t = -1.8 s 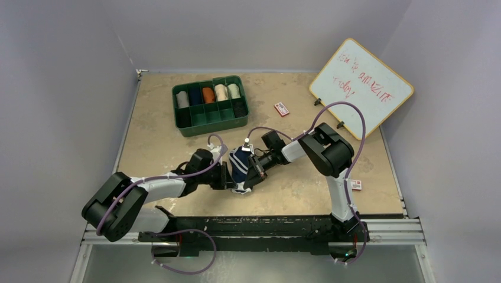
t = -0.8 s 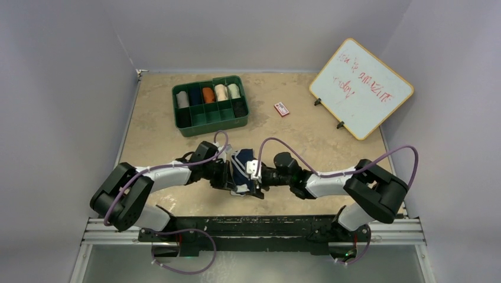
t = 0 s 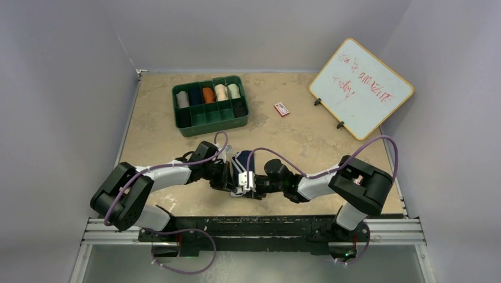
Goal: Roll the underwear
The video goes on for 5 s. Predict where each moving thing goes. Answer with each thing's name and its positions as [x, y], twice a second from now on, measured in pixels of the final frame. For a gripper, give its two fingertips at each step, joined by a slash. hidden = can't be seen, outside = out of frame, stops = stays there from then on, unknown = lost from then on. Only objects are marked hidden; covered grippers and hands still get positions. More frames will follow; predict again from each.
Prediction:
navy underwear with white trim: [243, 173] [245, 173] [249, 177] [253, 180] [255, 181] [255, 179] [255, 179] [255, 179] [249, 175] [249, 171] [248, 170]
robot's left gripper: [236, 190]/[236, 190] [236, 190]/[237, 190] [233, 188]/[238, 188] [233, 182]/[240, 182] [239, 190]/[245, 190] [244, 191]/[245, 191] [246, 189]/[246, 189] [247, 190]/[247, 191] [246, 189]/[246, 189] [244, 185]/[245, 186] [244, 185]/[245, 185]
robot's right gripper: [241, 195]/[241, 186] [241, 193]/[240, 191] [242, 194]/[242, 193] [248, 196]/[248, 195] [248, 196]/[248, 195] [248, 196]/[248, 193] [248, 191]/[250, 182] [255, 173]/[267, 171] [242, 165]/[255, 164] [254, 168]/[265, 161] [255, 184]/[256, 171]

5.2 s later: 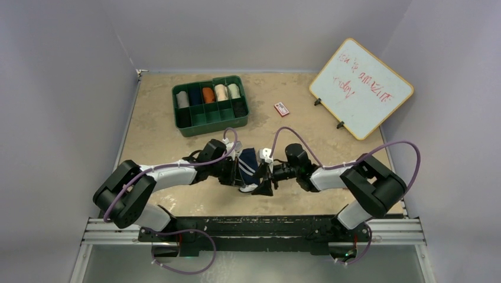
robot's right gripper: [251, 192]/[250, 179] [250, 190]/[249, 182] [249, 187]/[249, 187] [250, 189]/[250, 189] [251, 185]/[251, 185] [251, 182]/[251, 182] [252, 182]/[252, 182] [254, 179]/[257, 176] [260, 156]/[272, 145] [246, 186]/[249, 172] [245, 199]/[245, 189]

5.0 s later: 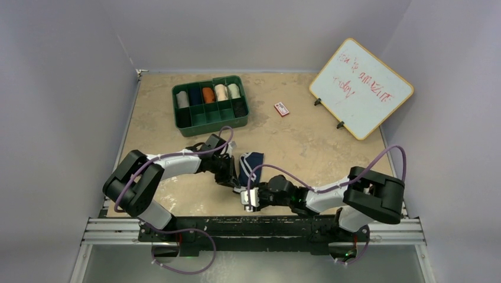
robot's left gripper: [239, 186]/[240, 186] [238, 186]/[240, 185] [232, 179]/[240, 177] [233, 178]/[240, 178] [234, 180]/[241, 180] [240, 177]/[246, 177] [244, 177]/[245, 177] [243, 176]/[244, 176] [241, 177]/[243, 177] [240, 178]/[242, 178] [236, 177]/[243, 177]
robot's right gripper: [245, 199]/[245, 189] [245, 189]/[245, 189] [247, 187]/[247, 187] [246, 186]/[246, 186] [248, 182]/[248, 182] [249, 182]/[249, 182] [250, 180]/[251, 180] [255, 171]/[261, 161] [248, 187]/[250, 177] [246, 188]/[247, 181] [245, 184]/[245, 184]

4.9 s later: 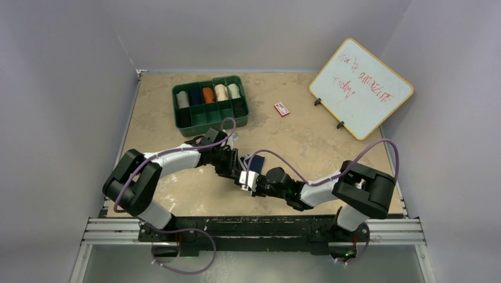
robot's right gripper: [245, 183]/[245, 183] [242, 184]/[242, 184] [244, 182]/[244, 182] [244, 182]/[244, 182] [245, 181]/[248, 177] [245, 178]/[249, 165] [242, 188]/[243, 176] [244, 187]/[245, 175] [239, 184]/[240, 177] stops

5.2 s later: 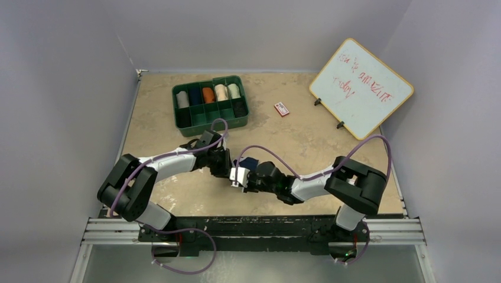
navy underwear with white trim: [245, 170] [242, 173] [239, 174] [239, 174] [241, 174] [242, 174] [242, 174] [242, 174] [240, 175] [238, 177] [236, 178]
robot's left gripper: [233, 177]/[236, 176] [226, 172]/[235, 170] [225, 175]/[234, 174] [224, 177]/[233, 176] [231, 176]/[235, 175] [233, 175]/[235, 175] [233, 175]/[235, 175] [233, 176]/[234, 176] [231, 175]/[233, 175] [222, 169]/[229, 167] [222, 179]/[230, 177]
robot's right gripper: [239, 179]/[239, 179] [237, 180]/[237, 180] [236, 180]/[236, 180] [239, 179]/[239, 179] [240, 179]/[241, 179] [241, 177]/[244, 175] [245, 175]/[248, 166] [240, 185]/[241, 175] [240, 180]/[240, 179] [236, 183]/[237, 182] [236, 182]/[236, 181]

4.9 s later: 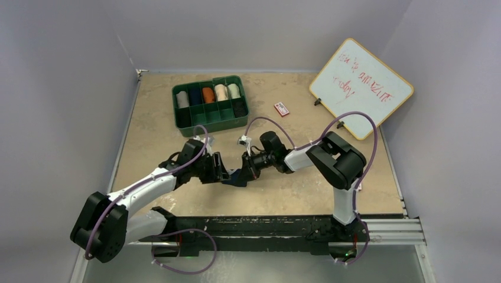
robot's left gripper: [221, 179]/[230, 177] [224, 179]/[232, 177] [228, 178]/[231, 177] [230, 177]/[233, 176] [230, 177]/[233, 176] [230, 176]/[233, 176] [224, 176]/[232, 174] [223, 178]/[232, 175] [227, 179]/[235, 174] [234, 173]/[238, 172] [232, 170]/[236, 168]
robot's right gripper: [236, 182]/[236, 181] [238, 183]/[238, 182] [238, 181]/[241, 177] [242, 173]/[247, 161] [238, 184]/[239, 171] [239, 183]/[240, 177] [237, 182]/[237, 180] [237, 179]/[237, 178] [238, 178]/[238, 178] [240, 178]/[241, 176] [245, 169]/[252, 160]

